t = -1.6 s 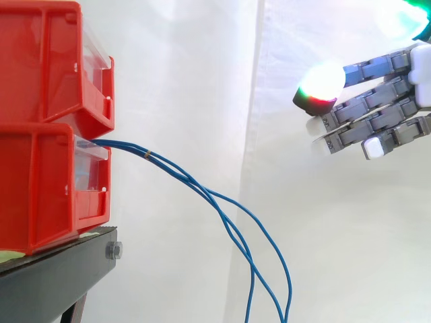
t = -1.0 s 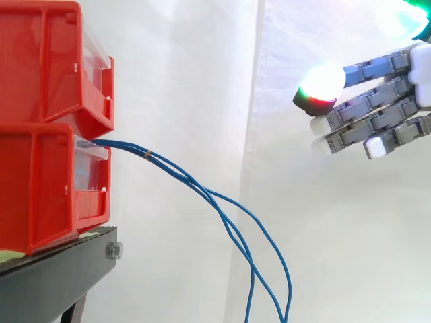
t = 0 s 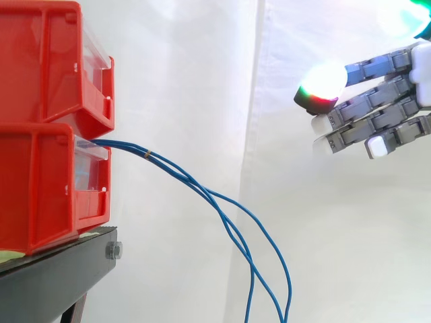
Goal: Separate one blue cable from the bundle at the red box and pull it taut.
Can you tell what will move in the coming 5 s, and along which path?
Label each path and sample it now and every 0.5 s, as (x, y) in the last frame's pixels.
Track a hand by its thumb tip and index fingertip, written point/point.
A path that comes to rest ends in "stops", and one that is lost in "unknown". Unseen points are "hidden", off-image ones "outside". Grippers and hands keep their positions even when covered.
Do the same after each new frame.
blue cable: (217, 205) (217, 205) (217, 205) (217, 205) (217, 205) (217, 205) (217, 205) (207, 206) (209, 205) (216, 203) (217, 203)
taped blue cable bundle: (222, 205) (222, 205) (222, 205) (222, 205) (222, 205) (222, 205) (222, 205) (210, 209) (211, 209) (215, 207) (216, 206)
five-fingered robot hand: (392, 23)/(319, 78) (363, 53)/(288, 110) (333, 83)/(257, 143) (305, 114)/(229, 173) (278, 145)/(201, 203) (250, 175)/(174, 234) (234, 170)/(161, 228) (204, 182)/(138, 241) (198, 172)/(133, 232) (200, 155)/(133, 215) (202, 152)/(141, 207)

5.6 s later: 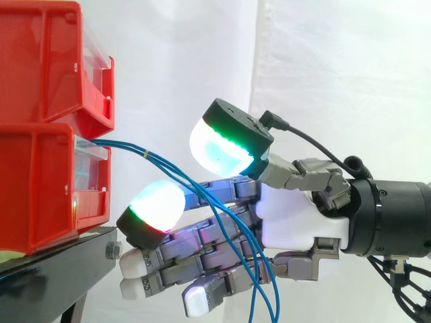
blue cable: (217, 203) (221, 197) (225, 192) (229, 186) (227, 186) (228, 186) (227, 183) (225, 182) (227, 182) (234, 176) (238, 170)
taped blue cable bundle: (216, 205) (221, 201) (227, 196) (230, 191) (228, 191) (229, 191) (230, 188) (228, 188) (226, 188) (231, 184) (236, 180)
five-fingered robot hand: (205, 153)/(154, 203) (198, 146)/(156, 193) (192, 139)/(159, 183) (187, 138)/(162, 176) (185, 142)/(163, 174) (189, 143)/(166, 172) (193, 143)/(170, 169) (194, 145)/(172, 167) (202, 153)/(173, 166) (207, 154)/(173, 164) (198, 141)/(173, 163)

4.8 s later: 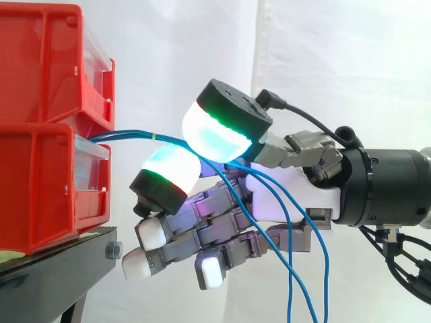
blue cable: (240, 168) (234, 173) (229, 178) (235, 176) (236, 167) (235, 172) (242, 164) (242, 161) (236, 167) (236, 169) (239, 169)
taped blue cable bundle: (238, 179) (233, 182) (228, 184) (232, 184) (236, 176) (230, 182) (235, 178) (243, 172) (239, 175) (235, 178) (233, 180)
five-fingered robot hand: (199, 141)/(173, 163) (197, 141)/(174, 164) (196, 142)/(175, 164) (202, 144)/(176, 164) (197, 135)/(177, 159) (201, 142)/(178, 159) (201, 141)/(179, 157) (193, 124)/(181, 156) (193, 130)/(182, 158) (198, 135)/(184, 159) (202, 139)/(186, 160)

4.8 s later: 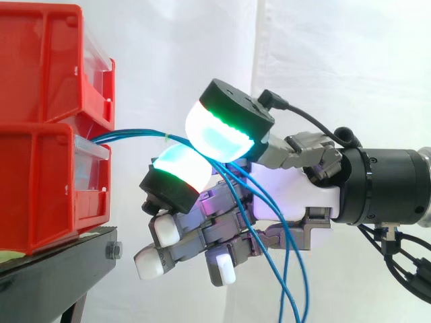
blue cable: (238, 170) (241, 166) (242, 164) (237, 167) (240, 167) (244, 160) (242, 163) (243, 161) (245, 159) (244, 159) (240, 163)
taped blue cable bundle: (231, 181) (235, 179) (238, 178) (237, 179) (235, 181) (227, 186) (228, 187) (225, 191) (220, 197) (217, 201) (215, 201)
five-fingered robot hand: (202, 141)/(186, 160) (203, 138)/(186, 159) (202, 134)/(187, 158) (196, 132)/(187, 159) (200, 137)/(188, 158) (209, 141)/(191, 154) (199, 132)/(193, 160) (196, 124)/(194, 159) (196, 118)/(193, 156) (193, 118)/(192, 155) (188, 125)/(191, 156)

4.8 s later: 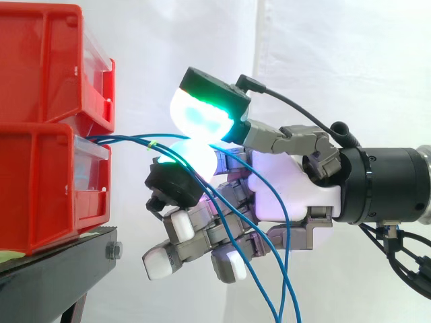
blue cable: (240, 162) (240, 164) (240, 167) (240, 169) (258, 165) (276, 161) (293, 156) (303, 148) (298, 127) (292, 110) (292, 110)
five-fingered robot hand: (188, 124)/(191, 155) (187, 127)/(191, 158) (187, 131)/(191, 161) (187, 135)/(191, 164) (224, 138)/(226, 166) (261, 141)/(261, 169) (293, 142)/(291, 170) (302, 135)/(300, 161) (296, 114)/(293, 139) (291, 98)/(286, 121) (291, 98)/(286, 121)

